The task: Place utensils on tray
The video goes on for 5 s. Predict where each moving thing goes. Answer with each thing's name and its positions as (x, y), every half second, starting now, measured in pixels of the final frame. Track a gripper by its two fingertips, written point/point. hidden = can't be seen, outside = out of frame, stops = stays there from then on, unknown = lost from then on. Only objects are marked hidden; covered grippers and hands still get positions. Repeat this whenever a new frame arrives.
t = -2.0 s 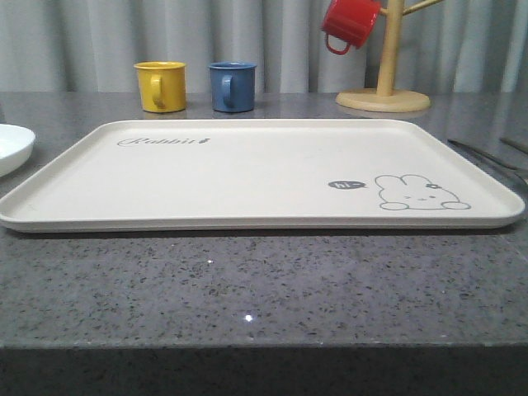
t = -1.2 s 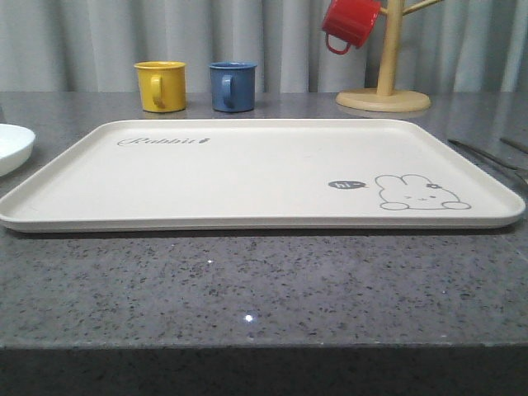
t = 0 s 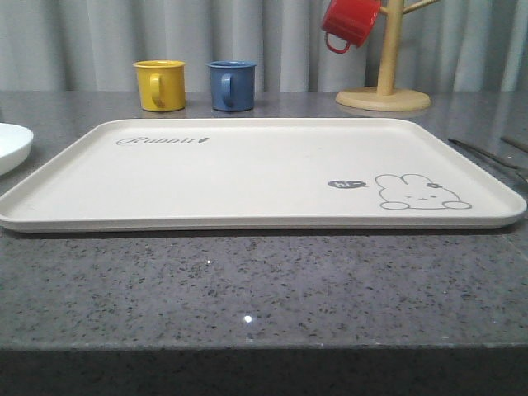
white plate: (12, 149) (12, 149) (12, 149) (12, 149) (12, 149) (12, 149) (12, 149) (25, 116) (48, 59) (130, 88) (170, 145)
robot's left gripper: outside outside outside outside outside outside outside outside (35, 47)/(36, 48) (184, 53)/(184, 54) (209, 152)/(209, 153)

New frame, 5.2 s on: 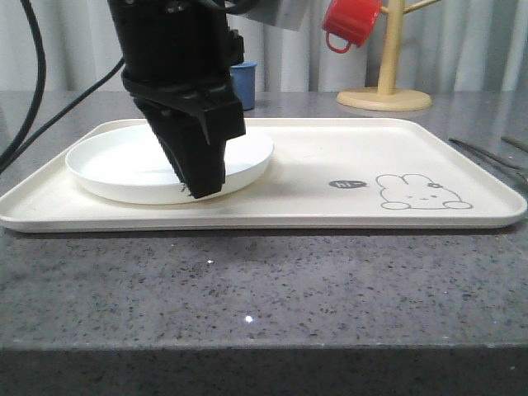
robot's left gripper: (202, 165)/(206, 171) (199, 116)/(212, 130) (101, 13)/(101, 13) outside outside outside outside stops
robot's right gripper: outside outside outside outside outside outside outside outside (518, 138)/outside (508, 163)/outside (508, 167)/outside

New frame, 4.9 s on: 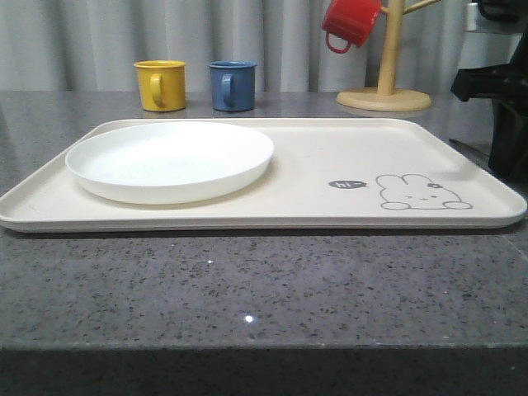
metal fork: (498, 161) (499, 148) (454, 101) (356, 132) (336, 165) (335, 170) stops
pair of metal chopsticks: hidden hidden (516, 145) (516, 145) (516, 145) (516, 145) (516, 145) (516, 145) (516, 145) (517, 118) (518, 81)
robot's right gripper: (508, 166)/outside (520, 167)/(526, 168) (487, 78)/(494, 79) (340, 127)/(347, 128) (334, 158)/(341, 160) (317, 152)/(346, 160) (407, 91)/(443, 92) outside outside outside outside

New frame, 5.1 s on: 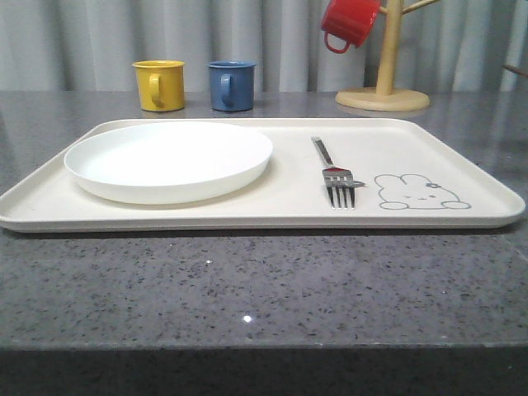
pair of metal chopsticks: (518, 71) (471, 111) (423, 152) (394, 177) stops
metal spoon: hidden hidden hidden hidden hidden hidden hidden hidden hidden (486, 124) (464, 171)
robot's right gripper: outside (417, 120)/(434, 122) (391, 167)/(407, 170) (385, 151)/(426, 156) outside outside outside outside outside (466, 105)/(474, 106) (450, 159)/(458, 159)

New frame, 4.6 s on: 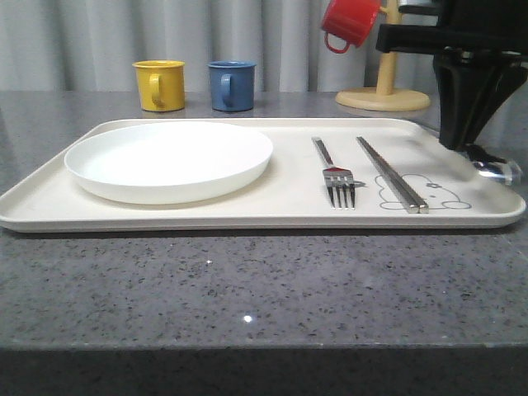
metal spoon: (474, 154) (460, 177) stops
robot's right gripper: (458, 130)/(466, 131) (448, 159)/(456, 160) (428, 161)/(463, 165) (465, 5)/(504, 10) outside outside outside outside outside stops

